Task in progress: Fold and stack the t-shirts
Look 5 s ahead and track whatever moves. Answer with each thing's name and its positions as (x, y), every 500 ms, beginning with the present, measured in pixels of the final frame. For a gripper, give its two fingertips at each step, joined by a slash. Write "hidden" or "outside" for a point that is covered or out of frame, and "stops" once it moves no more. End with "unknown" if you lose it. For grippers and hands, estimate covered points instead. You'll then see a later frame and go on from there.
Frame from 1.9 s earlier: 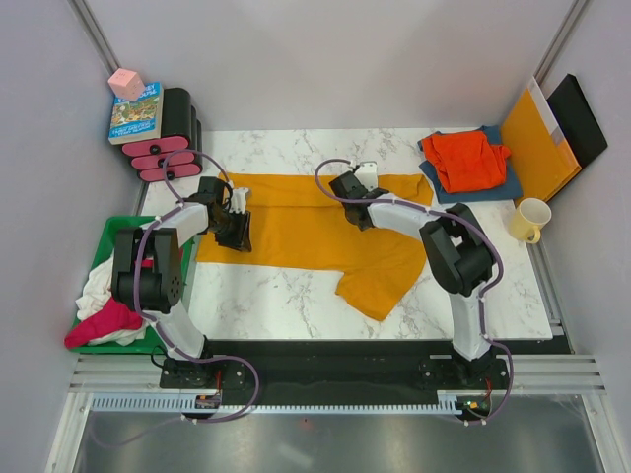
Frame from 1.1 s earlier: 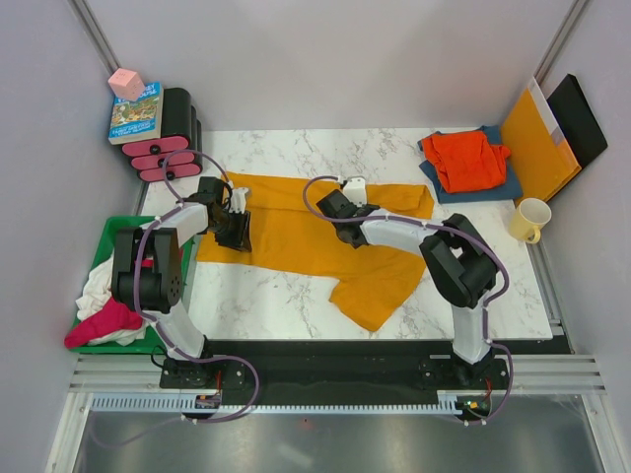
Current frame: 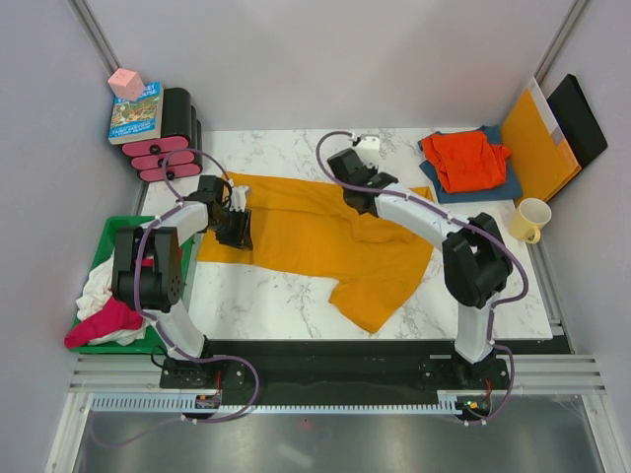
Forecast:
mustard yellow t-shirt: (326, 239) (326, 239) (331, 228) (333, 221) (333, 221) (335, 225) stops
robot's left gripper: (244, 246)/(252, 247) (249, 179)/(257, 180) (252, 187)/(260, 187) (245, 185)/(256, 184) (239, 193)/(248, 193) (238, 216)/(247, 216) (236, 222)/(245, 223) (233, 246)/(244, 247) (205, 256)/(221, 254) (210, 261)/(222, 259) (217, 260)/(217, 260)
robot's right gripper: (364, 188)/(364, 188) (386, 201)/(386, 201) (387, 188)/(387, 188) (387, 180)/(395, 182) (387, 191)/(387, 191) (390, 209)/(390, 209) (397, 218)/(404, 219) (390, 210)/(400, 211) (401, 244)/(411, 245) (402, 246)/(412, 247) (400, 262)/(411, 263)

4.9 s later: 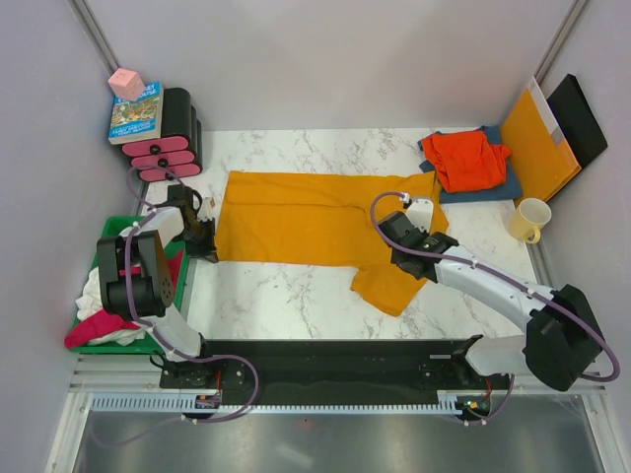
mustard yellow t-shirt: (338, 229) (338, 229) (338, 229) (338, 229) (336, 230) (331, 232) (327, 227) (326, 220) (325, 218) stops
robot's left gripper: (217, 260)/(217, 260) (218, 260)/(218, 260) (219, 260)/(219, 260) (220, 260)/(220, 260) (220, 257)/(220, 257) (217, 239)/(217, 239) (217, 233)/(217, 233) (215, 213)/(215, 213) (215, 198)/(215, 198) (215, 204)/(215, 204) (212, 206)/(212, 206)
robot's right gripper: (401, 253)/(412, 255) (390, 301)/(402, 303) (380, 314)/(394, 316) (385, 311)/(397, 314) (385, 320)/(385, 320) (364, 304)/(364, 304) (401, 260)/(401, 260) (412, 223)/(412, 223) (413, 196)/(413, 196) (404, 194)/(404, 194) (402, 189)/(402, 189)

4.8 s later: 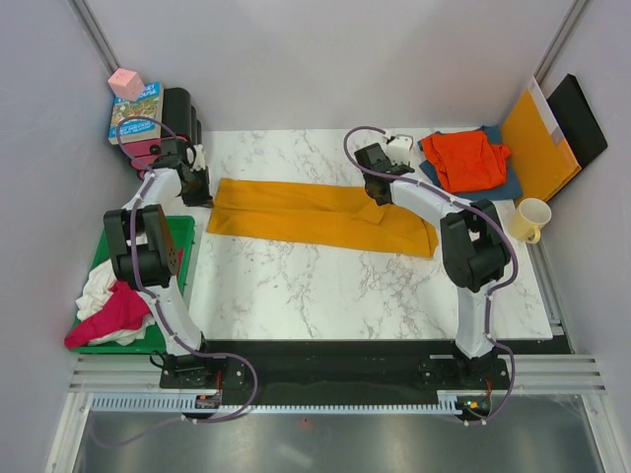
mustard yellow t-shirt: (324, 216) (323, 213) (321, 211) (321, 211) (321, 211) (321, 211) (321, 210) (321, 209) (321, 209) (320, 211) (308, 218)
robot's left gripper: (212, 205)/(212, 205) (211, 206)/(211, 206) (209, 205)/(209, 205) (196, 198)/(218, 196) (231, 200)/(231, 200) (238, 216)/(238, 216) (238, 217)/(238, 217) (237, 185)/(239, 185) (251, 168)/(254, 169) (248, 181)/(250, 181) (238, 211)/(238, 211)
robot's right gripper: (401, 188)/(401, 188) (400, 189)/(400, 189) (403, 185)/(403, 185) (390, 174)/(406, 177) (391, 205)/(391, 205) (382, 205)/(382, 205) (356, 183)/(357, 183) (349, 200)/(350, 200) (350, 263)/(350, 263) (357, 266)/(358, 266) (380, 234)/(381, 234)

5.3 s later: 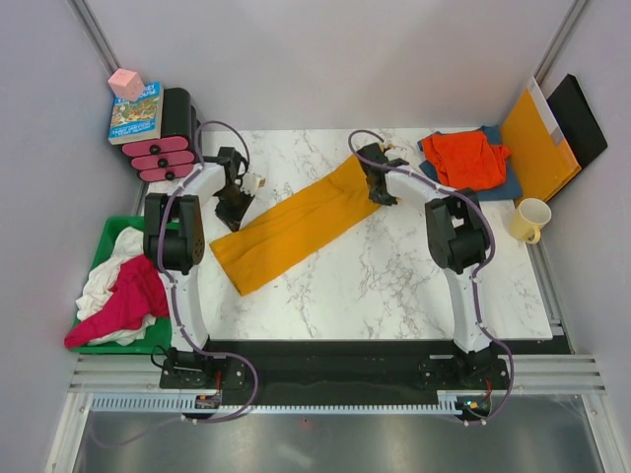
mustard yellow t-shirt: (302, 223) (309, 228) (309, 234) (308, 234) (308, 234) (308, 234) (313, 235) (320, 236) (328, 233) stops
robot's left gripper: (237, 232)/(238, 233) (263, 280)/(264, 281) (271, 286)/(272, 287) (256, 232)/(258, 233) (250, 232)/(252, 233) (251, 232)/(253, 232) (251, 232)/(253, 233) (251, 239)/(253, 240) (249, 244)/(251, 245) (246, 244)/(248, 244) (224, 237)/(231, 238)
robot's right gripper: (387, 203)/(388, 203) (357, 183)/(361, 184) (363, 188)/(369, 189) (333, 202)/(337, 202) (327, 270)/(333, 270) (309, 271)/(315, 270) (311, 286)/(311, 286) (336, 287)/(337, 287) (346, 277)/(353, 277) (357, 262)/(367, 262) (365, 236)/(385, 236)

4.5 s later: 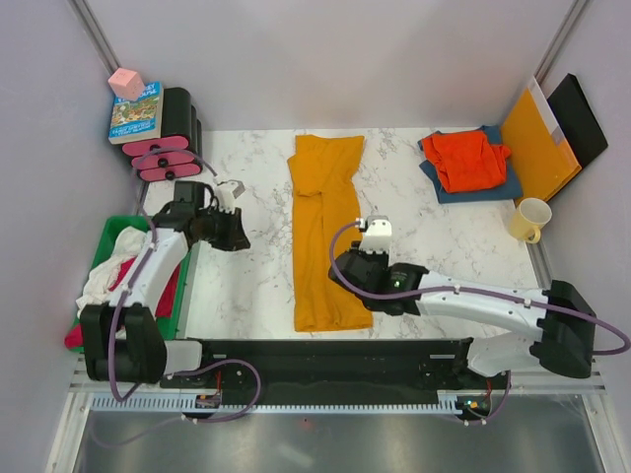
robot's left gripper: (246, 243)/(248, 244) (224, 237)/(231, 238) (224, 228)/(252, 236) (224, 225)/(251, 234) (221, 225)/(249, 233) (244, 187)/(276, 189) (281, 301)/(311, 294) (277, 326)/(298, 323) (283, 323)/(303, 320) (298, 323)/(298, 323) (298, 323)/(298, 323)
robot's right gripper: (357, 262)/(367, 262) (365, 236)/(385, 236) (371, 229)/(402, 229) (381, 237)/(421, 238) (381, 249)/(420, 248) (383, 259)/(423, 256) (371, 259)/(410, 255) (366, 269)/(403, 264) (367, 272)/(404, 266) (370, 277)/(407, 272) (365, 310)/(393, 305)

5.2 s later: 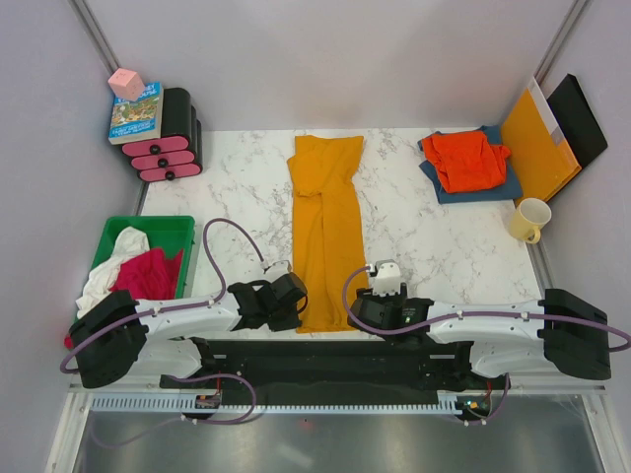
mustard yellow t-shirt: (328, 233) (328, 234) (327, 236) (328, 238) (329, 234) (329, 219) (328, 209) (328, 206) (328, 206) (328, 211) (328, 229)
robot's left gripper: (298, 323)/(298, 323) (295, 326)/(295, 326) (295, 326)/(295, 326) (292, 321)/(292, 321) (293, 300)/(293, 300) (290, 260)/(290, 260) (293, 218)/(293, 218) (297, 212)/(297, 212) (284, 207)/(296, 204) (302, 254)/(304, 254) (308, 282)/(309, 282)
robot's right gripper: (364, 313)/(389, 310) (365, 322)/(377, 320) (365, 323)/(365, 323) (367, 331)/(367, 331) (371, 314)/(371, 314) (367, 262)/(367, 262) (362, 217)/(362, 217) (359, 212)/(359, 212) (353, 211)/(363, 211) (354, 250)/(354, 250) (360, 275)/(360, 275)

